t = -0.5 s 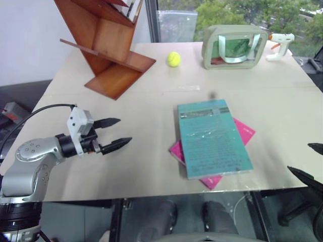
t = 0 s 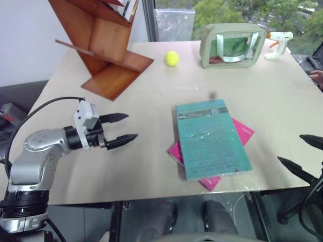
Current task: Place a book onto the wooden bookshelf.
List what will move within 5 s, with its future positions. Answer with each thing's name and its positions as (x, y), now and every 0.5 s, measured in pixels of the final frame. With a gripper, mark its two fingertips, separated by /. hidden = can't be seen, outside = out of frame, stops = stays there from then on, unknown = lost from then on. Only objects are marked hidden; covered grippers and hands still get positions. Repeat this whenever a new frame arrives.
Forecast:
teal book: (212, 137) (208, 138) (205, 139) (204, 139) (200, 138) (202, 138) (186, 102) (162, 36) (122, 32) (104, 47) (99, 48)
left gripper: (129, 115)/(138, 135) (137, 119)/(144, 139) (145, 123)/(150, 144) (155, 129)/(160, 138) (181, 132)/(180, 140) (191, 131)/(188, 136) (173, 94)/(171, 99) (147, 33)/(144, 42) (107, 23)/(106, 38) (107, 37)/(105, 51) (98, 37)/(96, 52)
right gripper: (277, 156)/(299, 136) (253, 148)/(267, 136) (228, 140)/(235, 136) (243, 141)/(249, 134) (235, 161)/(251, 134) (215, 155)/(233, 129) (216, 149)/(233, 123) (221, 134)/(238, 110) (228, 121)/(245, 98) (203, 105)/(221, 77) (201, 109)/(219, 82)

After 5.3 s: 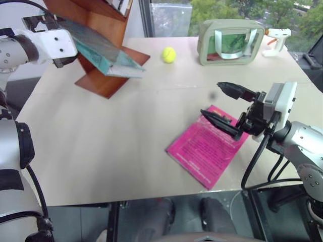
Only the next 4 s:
teal book: (95, 46) (99, 41) (99, 35) (90, 39) (85, 48) (83, 48) (86, 47) (89, 45) (90, 44)
left gripper: (87, 34)/(84, 49) (88, 32)/(88, 47) (87, 29)/(88, 43) (80, 28)/(80, 43) (65, 51)/(68, 63) (78, 94)/(80, 96) (112, 91)/(116, 94) (147, 89)/(151, 92) (158, 93)/(167, 98)
right gripper: (200, 110)/(217, 84) (200, 111)/(217, 85) (200, 112)/(217, 86) (200, 111)/(218, 85) (202, 108)/(219, 83) (207, 105)/(224, 79) (213, 113)/(231, 89) (218, 121)/(237, 98) (228, 135)/(247, 114)

